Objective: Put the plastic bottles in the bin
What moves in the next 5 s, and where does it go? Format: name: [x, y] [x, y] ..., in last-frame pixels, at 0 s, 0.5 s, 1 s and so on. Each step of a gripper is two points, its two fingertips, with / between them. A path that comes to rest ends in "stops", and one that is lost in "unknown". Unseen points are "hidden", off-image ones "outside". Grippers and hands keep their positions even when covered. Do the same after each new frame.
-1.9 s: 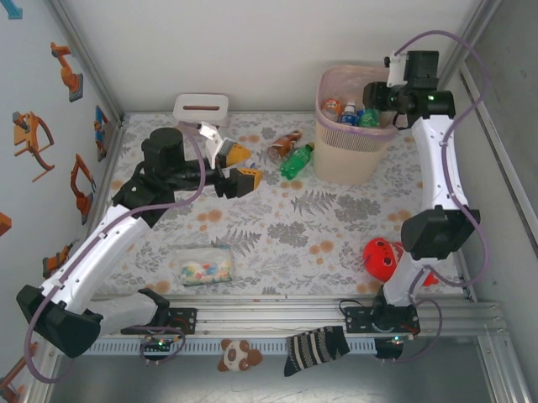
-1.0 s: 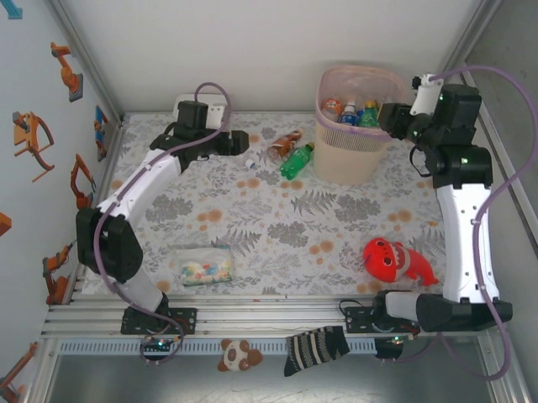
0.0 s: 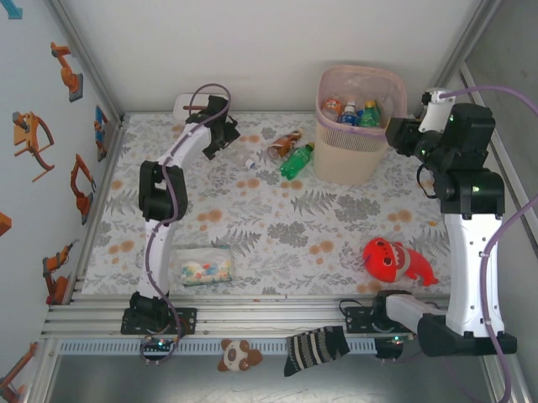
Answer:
clear plastic bottle: [235, 152] [229, 156] [224, 160] [228, 144] [237, 121] [251, 128] [256, 137] [256, 141] [270, 130] [293, 110] [346, 74]
robot's left gripper: [216, 150]/[233, 137] [222, 157]/[235, 145] [220, 159]/[232, 149] [222, 134]/[233, 127] [240, 108]/[248, 108] [260, 114]/[262, 128] [266, 126]/[265, 146] [268, 132]/[266, 153] [263, 125]/[263, 156] [245, 121]/[253, 153] [244, 127]/[255, 155]
robot's right gripper: [390, 121]/[403, 122] [389, 126]/[401, 128] [385, 129]/[397, 131] [372, 127]/[382, 128] [338, 131]/[345, 129] [285, 143]/[292, 133] [254, 164]/[257, 141] [246, 168]/[248, 148] [247, 167]/[250, 147] [279, 129]/[290, 115] [325, 79]/[340, 83]

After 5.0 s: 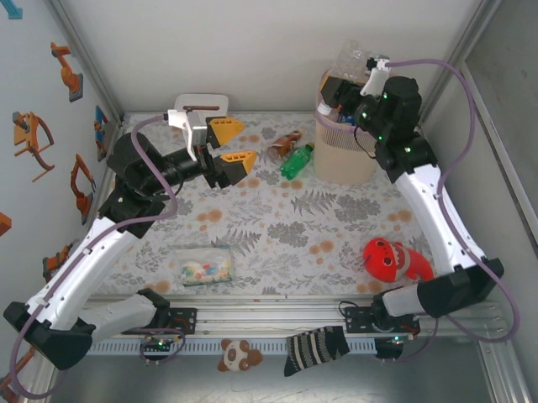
clear plastic bottle: [346, 74] [350, 80] [355, 86] [357, 89] [356, 86] [356, 86] [351, 90] [350, 92] [349, 94] stops
robot's left gripper: [244, 127]/[255, 155] [241, 134]/[253, 159] [239, 138]/[252, 161] [233, 139]/[247, 163] [229, 139]/[245, 163] [234, 136]/[248, 160] [234, 136]/[249, 158] [233, 134]/[248, 157] [233, 135]/[248, 158] [234, 134]/[247, 158] [231, 140]/[246, 161]
robot's right gripper: [325, 79]/[340, 83] [349, 71]/[357, 86] [353, 73]/[357, 90] [352, 72]/[355, 96] [376, 52]/[378, 79] [388, 59]/[401, 79] [365, 70]/[377, 82] [354, 77]/[369, 85] [358, 69]/[373, 74] [341, 89]/[352, 92] [341, 90]/[352, 93]

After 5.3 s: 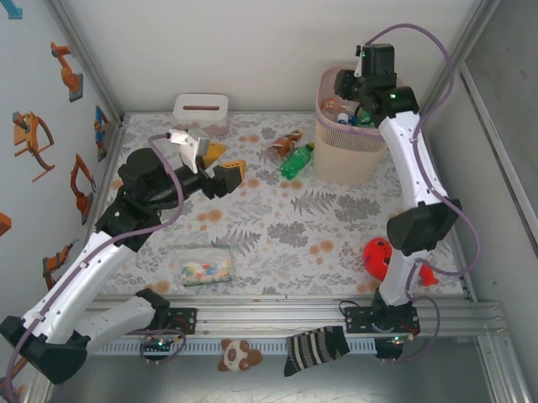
green plastic bottle: [297, 161] [297, 161] [297, 161] [297, 161] [297, 161] [297, 161] [296, 158] [286, 146] [272, 122] [301, 86] [351, 76]
robot's left gripper: [226, 148]/[244, 163] [213, 155]/[235, 163] [205, 165]/[227, 169] [203, 168]/[227, 172] [203, 168]/[226, 172] [203, 169]/[227, 172] [204, 169]/[227, 172] stops
robot's right gripper: [339, 81]/[352, 84] [301, 116]/[317, 118] [286, 141]/[305, 147] [276, 162]/[300, 172] [277, 159]/[300, 171] [282, 162]/[298, 171] [284, 164]/[298, 171] [269, 153]/[285, 156] [258, 134]/[276, 133] [293, 99]/[313, 98] [341, 89]/[361, 92]

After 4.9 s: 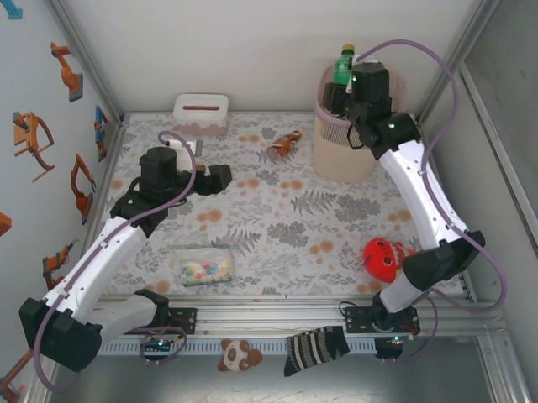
green plastic bottle: [342, 74] [376, 83] [381, 90] [383, 96] [385, 102] stops
robot's left gripper: [206, 166]/[229, 168] [206, 166]/[230, 168] [207, 167]/[230, 169] [208, 166]/[230, 168] [208, 166]/[230, 167] [207, 165]/[229, 167] [208, 164]/[230, 166] [209, 165]/[232, 167] [230, 151]/[252, 158] [254, 144]/[271, 154] [263, 143]/[280, 156]
robot's right gripper: [331, 89]/[351, 92] [366, 90]/[386, 95] [370, 99]/[390, 101] [371, 92]/[399, 95] [381, 91]/[396, 92] [382, 102]/[393, 103] [371, 106]/[383, 106] [325, 98]/[338, 99] [324, 99]/[337, 100] [353, 104]/[367, 106] [364, 115]/[380, 116]

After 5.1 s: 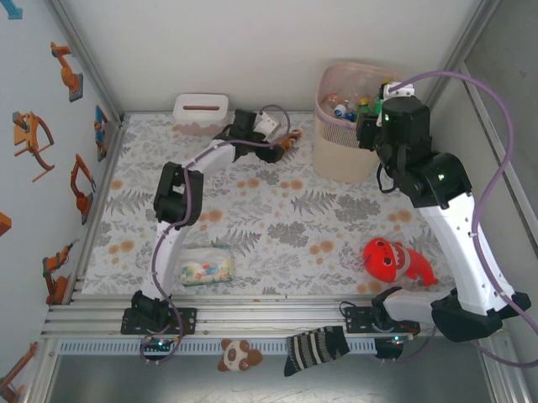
brown plastic bottle: [284, 145] [284, 146] [284, 146] [279, 141] [266, 129] [278, 132] [284, 138] [284, 139] [284, 139] [283, 139] [309, 114]
robot's left gripper: [268, 136]/[284, 151] [275, 144]/[287, 159] [275, 152]/[284, 162] [265, 147]/[273, 157] [255, 141]/[265, 152] [266, 141]/[274, 156] [273, 150]/[280, 165] [275, 149]/[281, 165] [274, 149]/[281, 165] [274, 149]/[281, 164] [271, 145]/[281, 166]
robot's right gripper: [364, 116]/[379, 118] [367, 118]/[383, 120] [371, 120]/[386, 122] [370, 125]/[384, 127] [343, 126]/[362, 128] [312, 119]/[332, 120] [303, 99]/[316, 105] [306, 99]/[314, 103] stops

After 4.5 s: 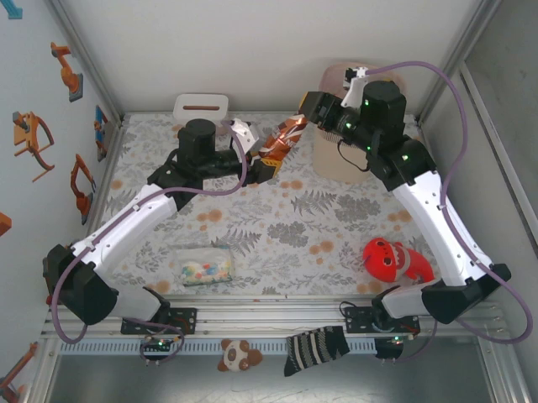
brown plastic bottle: [283, 139] [309, 114] [334, 89] [342, 80] [340, 81] [337, 82] [334, 85] [330, 88] [329, 93] [329, 97] [329, 100]
robot's left gripper: [274, 149]/[281, 164] [271, 145]/[281, 166] [253, 145]/[268, 170] [248, 152]/[263, 176] [240, 155]/[256, 179] [240, 158]/[255, 182] [239, 161]/[254, 184] [239, 163]/[254, 186] [236, 162]/[252, 185] [235, 165]/[251, 188] [229, 162]/[248, 183]
robot's right gripper: [301, 99]/[312, 103] [304, 98]/[312, 102] [353, 53]/[363, 57] [358, 40]/[368, 43] [346, 45]/[356, 46] [339, 50]/[348, 50] [336, 57]/[346, 56] [321, 90]/[339, 85] [320, 62]/[336, 59] [318, 85]/[324, 85] [328, 91]/[335, 91]

